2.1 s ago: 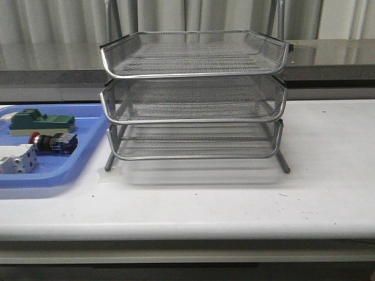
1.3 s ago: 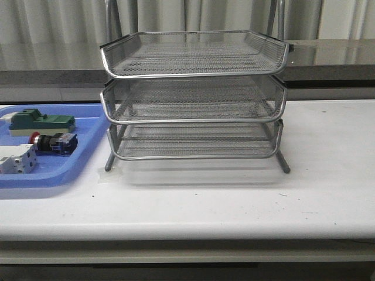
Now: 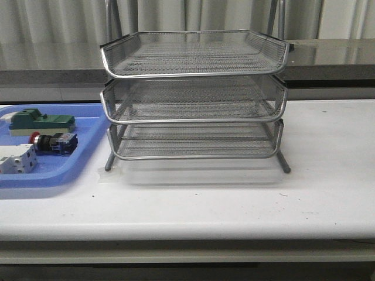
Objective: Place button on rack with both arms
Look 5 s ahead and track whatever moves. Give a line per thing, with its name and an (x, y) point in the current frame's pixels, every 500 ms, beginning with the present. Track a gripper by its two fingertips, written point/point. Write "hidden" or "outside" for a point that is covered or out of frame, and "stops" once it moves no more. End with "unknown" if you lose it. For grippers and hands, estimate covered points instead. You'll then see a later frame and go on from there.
middle wire mesh tray: (194, 100) (194, 100) (194, 100) (194, 98) (194, 104) (196, 114) (197, 125) (196, 129) stops
robot's right gripper: outside (331, 85)/(351, 108) (281, 104)/(296, 124) (267, 107)/(279, 125) (268, 120)/(274, 127) (287, 154)/(294, 163) (308, 166)/(316, 175) (319, 141)/(348, 166) outside outside outside

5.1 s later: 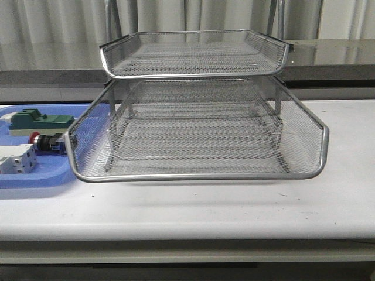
robot's left gripper: outside outside outside outside outside outside outside/(1, 60) outside/(17, 45) (28, 73)/(42, 89) (53, 117)/(59, 134) (55, 143)/(61, 160)

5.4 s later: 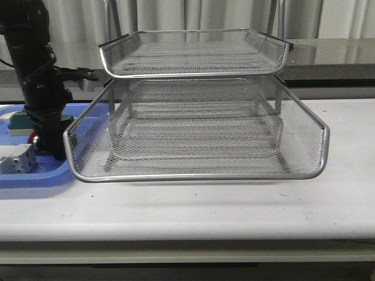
red-capped push button: (53, 143) (52, 123) (42, 69) (26, 31) (74, 2) (128, 55) (185, 113) (190, 125) stops
robot's left gripper: (57, 144)/(62, 158) (60, 137)/(63, 145) (48, 68)/(55, 75) (10, 10)/(19, 17) outside (182, 74)/(187, 84) (200, 107)/(208, 121) (196, 103)/(206, 121) outside outside outside

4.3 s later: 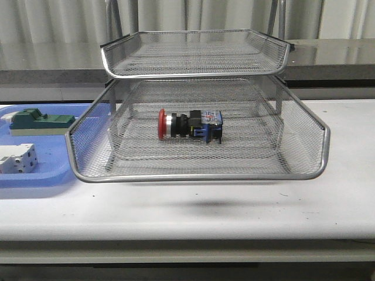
middle wire mesh tray: (196, 129) (196, 129) (196, 129) (196, 129) (196, 129) (196, 129) (196, 129) (196, 129) (196, 129) (195, 113) (195, 106)
red-capped push button: (190, 125) (190, 125) (190, 125) (190, 125) (190, 125) (190, 125) (190, 125) (190, 125) (189, 125) (189, 108) (189, 101)
robot's right gripper: outside outside outside outside outside outside outside (277, 153)/(277, 153) (236, 210)/(236, 210) (223, 166)/(223, 166) (222, 149)/(222, 149)

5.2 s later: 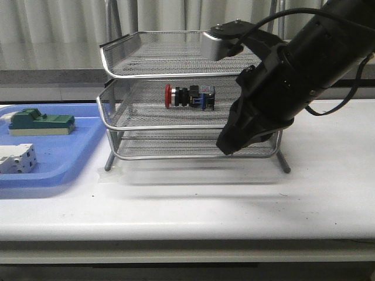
robot's right gripper: (222, 148)/(222, 148) (228, 96)/(228, 96) outside outside outside outside outside outside outside stops

